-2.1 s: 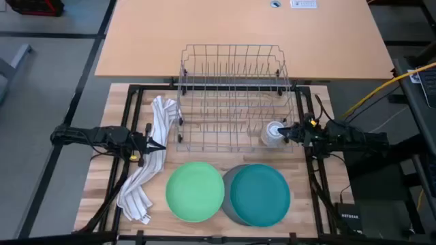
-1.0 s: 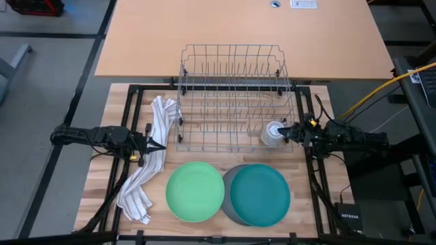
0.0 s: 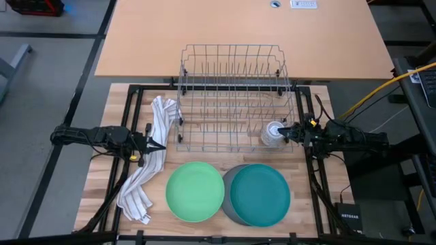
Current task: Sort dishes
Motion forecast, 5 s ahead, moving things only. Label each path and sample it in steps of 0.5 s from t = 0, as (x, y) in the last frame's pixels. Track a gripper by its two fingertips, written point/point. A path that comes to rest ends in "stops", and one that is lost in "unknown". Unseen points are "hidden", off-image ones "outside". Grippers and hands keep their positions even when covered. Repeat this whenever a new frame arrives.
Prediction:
robot's left gripper: (166, 149)/(166, 149) (166, 149)/(166, 149) (167, 148)/(167, 149) (166, 144)/(166, 144) (158, 136)/(158, 136) (161, 138)/(161, 138) (183, 173)/(183, 173) (196, 195)/(196, 196) (201, 205)/(201, 205) (201, 202)/(200, 208) (192, 223)/(189, 232)

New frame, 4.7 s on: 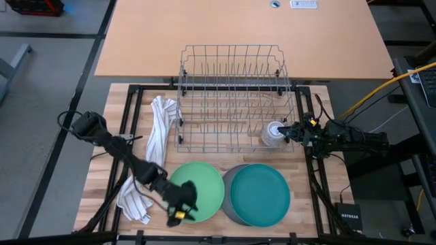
light green plate: (195, 192) (195, 192) (195, 190) (195, 188) (196, 187) (200, 191) (206, 196) (215, 194) (230, 186) (243, 151) (241, 88)
robot's left gripper: (197, 213)/(194, 222) (191, 219)/(188, 228) (190, 217)/(187, 225) (192, 212)/(190, 221) (192, 216)/(192, 216) (196, 222)/(196, 223) (203, 223)/(203, 223) (211, 220)/(211, 220) (225, 211)/(225, 211) (239, 177)/(239, 177) (246, 110)/(246, 110)
robot's right gripper: (278, 130)/(278, 129) (278, 130)/(278, 129) (278, 132)/(277, 130) (278, 132)/(277, 130) (278, 132)/(277, 131) (278, 132)/(277, 130) (282, 137)/(279, 135) (281, 143)/(278, 139) (282, 140)/(278, 134) (284, 125)/(282, 119) (283, 123)/(281, 117)

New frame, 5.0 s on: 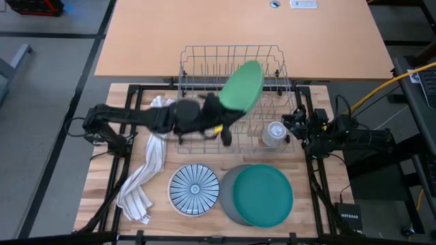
light green plate: (241, 88) (235, 71) (233, 62) (232, 59) (231, 59) (230, 61) (227, 62) (224, 63) (223, 65) stops
robot's left gripper: (246, 110)/(246, 110) (240, 69)/(240, 69) (232, 60)/(232, 60) (232, 55)/(232, 55) (231, 57)/(231, 57) (230, 63)/(230, 63) (224, 63)/(224, 63) (223, 69)/(226, 69) (218, 72)/(223, 74) (218, 82)/(222, 84) (231, 148)/(228, 156)
robot's right gripper: (283, 123)/(281, 117) (280, 119)/(280, 114) (278, 121)/(279, 115) (277, 122)/(278, 117) (276, 123)/(277, 117) (276, 124)/(276, 118) (275, 124)/(276, 119) (275, 125)/(275, 120) (275, 125)/(275, 120) (275, 128)/(275, 123) (276, 139)/(274, 135)

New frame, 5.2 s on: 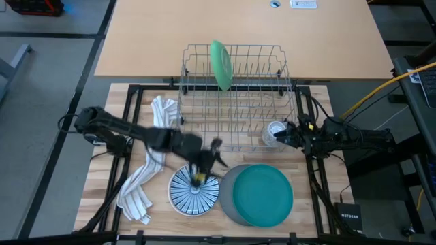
teal plate: (263, 195) (263, 195) (263, 195) (262, 195) (260, 192) (255, 181) (253, 181) (253, 183) (259, 180) (266, 178) (271, 152)
robot's left gripper: (230, 169)/(225, 178) (233, 185)/(228, 191) (238, 192)/(232, 198) (235, 193)/(229, 197) (233, 193)/(230, 195) (229, 196)/(229, 196) (231, 198)/(231, 198) (232, 205)/(232, 205) (241, 204)/(241, 204) (248, 193)/(248, 193) (252, 169)/(252, 169)
robot's right gripper: (276, 139)/(274, 136) (275, 134)/(273, 132) (275, 134)/(273, 132) (275, 134)/(273, 132) (275, 134)/(273, 132) (275, 134)/(273, 132) (275, 134)/(273, 132) (275, 136)/(273, 134) (282, 130)/(278, 127) (302, 118)/(297, 113) (301, 114)/(298, 109)

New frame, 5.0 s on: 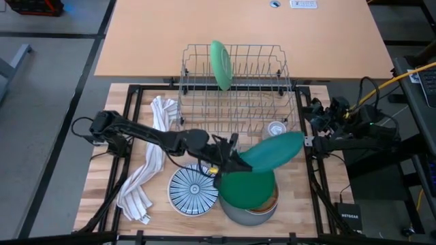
teal plate: (271, 152) (272, 127) (264, 100) (251, 74) (242, 62) (241, 59) (239, 57) (242, 56) (249, 54) (245, 55) (244, 57)
robot's left gripper: (252, 169)/(252, 169) (256, 143)/(256, 143) (255, 113)/(255, 113) (248, 82)/(248, 82) (242, 63)/(242, 63) (240, 58)/(240, 58) (240, 56)/(240, 56) (242, 58)/(242, 58) (247, 57)/(247, 57) stops
robot's right gripper: (301, 114)/(298, 109) (301, 104)/(300, 99) (305, 88)/(308, 86) (298, 96)/(302, 93) (297, 97)/(301, 95) stops

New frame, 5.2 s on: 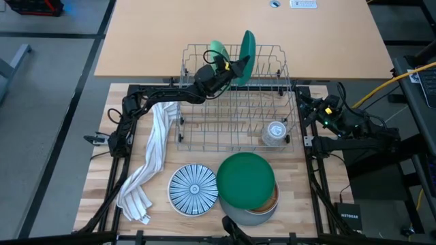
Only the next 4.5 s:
teal plate: (246, 58) (244, 57) (241, 56) (240, 56) (240, 55) (241, 54) (241, 53) (239, 54) (233, 60) (227, 65)
robot's left gripper: (250, 56)/(250, 56) (248, 57)/(248, 57) (243, 52)/(243, 52) (242, 50)/(242, 50) (242, 50)/(242, 50) (243, 53)/(243, 53) (241, 54)/(241, 54) (240, 58)/(240, 58) (234, 62)/(234, 62) (234, 68)/(234, 68)
robot's right gripper: (296, 99)/(300, 96) (296, 99)/(300, 96) (295, 100)/(299, 97) (295, 102)/(299, 99) (295, 102)/(299, 99) (295, 102)/(299, 99) (290, 108)/(294, 104) stops

